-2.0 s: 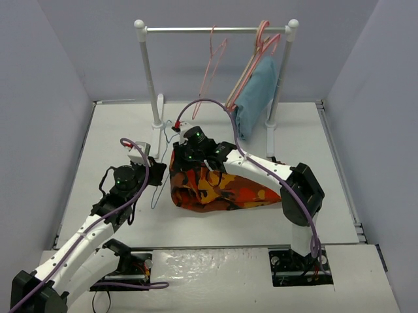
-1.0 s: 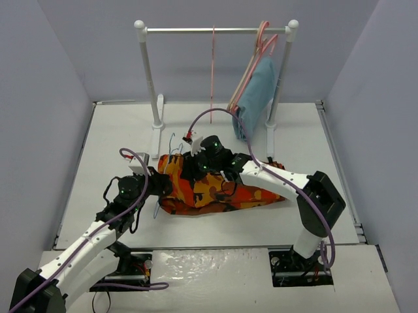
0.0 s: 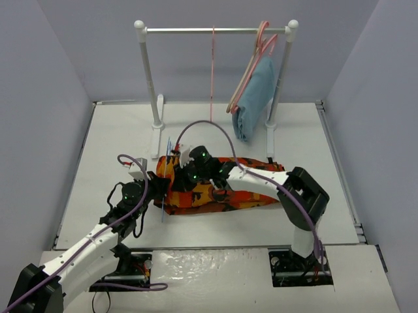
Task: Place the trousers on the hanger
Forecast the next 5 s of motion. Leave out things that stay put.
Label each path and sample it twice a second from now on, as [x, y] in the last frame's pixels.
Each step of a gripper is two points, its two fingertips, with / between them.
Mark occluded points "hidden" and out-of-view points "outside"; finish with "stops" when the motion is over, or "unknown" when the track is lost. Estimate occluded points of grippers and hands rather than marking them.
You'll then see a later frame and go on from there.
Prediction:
orange camouflage trousers: [214, 185] [214, 185] [214, 185] [214, 185] [214, 185] [214, 185] [214, 185] [213, 185] [203, 181] [190, 174] [188, 179]
light blue wire hanger: [166, 178] [166, 178] [166, 179] [166, 180] [166, 181] [167, 181] [168, 182] [170, 183] [175, 182] [183, 183] [189, 183]
robot's left gripper: [170, 178]/[170, 178] [170, 178]/[170, 178] [171, 179]/[171, 179] [172, 179]/[172, 179] [163, 176]/[177, 174] [145, 178]/[161, 171] [154, 184]/[167, 178] [165, 178]/[165, 178] [158, 163]/[159, 163] [157, 147]/[158, 147] [151, 156]/[152, 156]
robot's right gripper: [172, 189]/[172, 189] [173, 160]/[179, 154] [162, 158]/[168, 150] [160, 159]/[164, 155] [162, 157]/[162, 156] [163, 157]/[163, 156] [164, 158]/[164, 158] [166, 159]/[166, 159] [175, 154]/[175, 153] [178, 162]/[178, 161] [183, 161]/[183, 161]

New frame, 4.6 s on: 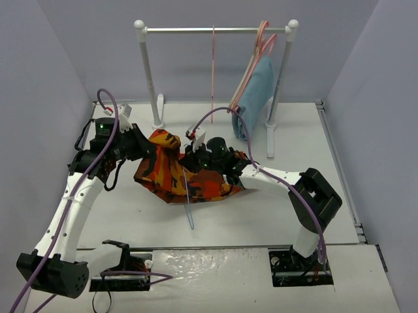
orange camouflage trousers: [187, 171] [188, 181] [186, 185] [184, 187] [181, 185] [184, 170] [188, 163] [193, 159] [191, 163] [187, 172] [184, 181]
light blue wire hanger: [185, 183] [190, 182] [190, 183] [190, 184] [191, 173] [187, 155] [187, 145] [188, 141] [184, 143] [175, 149] [166, 155]
robot's left gripper: [156, 147]/[156, 147] [150, 165]/[150, 165] [144, 179]/[144, 179] [140, 186]/[140, 186] [133, 198]/[140, 190] [140, 177]/[151, 166] [160, 148]/[173, 140] [170, 137]/[187, 136] [185, 145]/[197, 146] [189, 146]/[189, 146] [167, 151]/[167, 151]
robot's right gripper: [179, 162]/[179, 162] [185, 161]/[185, 161] [181, 164]/[182, 164] [184, 164]/[184, 164] [183, 155]/[183, 155] [177, 126]/[177, 126] [182, 110]/[182, 110] [179, 107]/[179, 107] [179, 107]/[179, 107] [179, 107]/[179, 107] [171, 112]/[182, 110]

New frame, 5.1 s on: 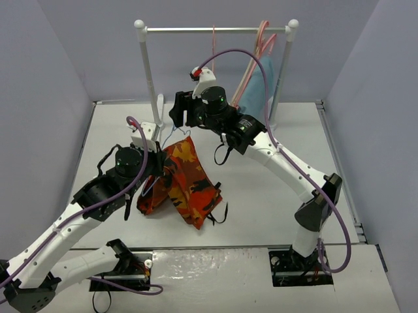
orange camouflage trousers: [183, 183] [184, 184] [187, 183] [187, 181] [187, 178] [186, 176] [182, 163] [170, 118] [184, 101] [179, 110] [185, 108]
light blue wire hanger: [165, 156] [163, 158] [165, 157] [165, 155] [165, 153] [167, 148] [166, 129] [162, 83] [174, 65] [173, 76] [176, 74]
robot's left gripper: [166, 153]/[166, 153] [162, 161]/[162, 161] [167, 157]/[167, 157] [167, 157]/[167, 157] [167, 155]/[167, 155] [167, 150]/[167, 150] [165, 132]/[165, 132] [166, 84]/[166, 84] [176, 63]/[176, 63] [177, 75]/[177, 75] [142, 65]/[168, 63]
robot's right gripper: [171, 112]/[185, 109] [200, 120]/[207, 117] [172, 173]/[178, 166] [168, 178]/[173, 171] [169, 174]/[169, 173] [168, 178]/[170, 175] [201, 139]/[214, 127] [239, 128]/[260, 122] [253, 128]/[277, 123] [256, 129]/[281, 125] [264, 126]/[291, 124]

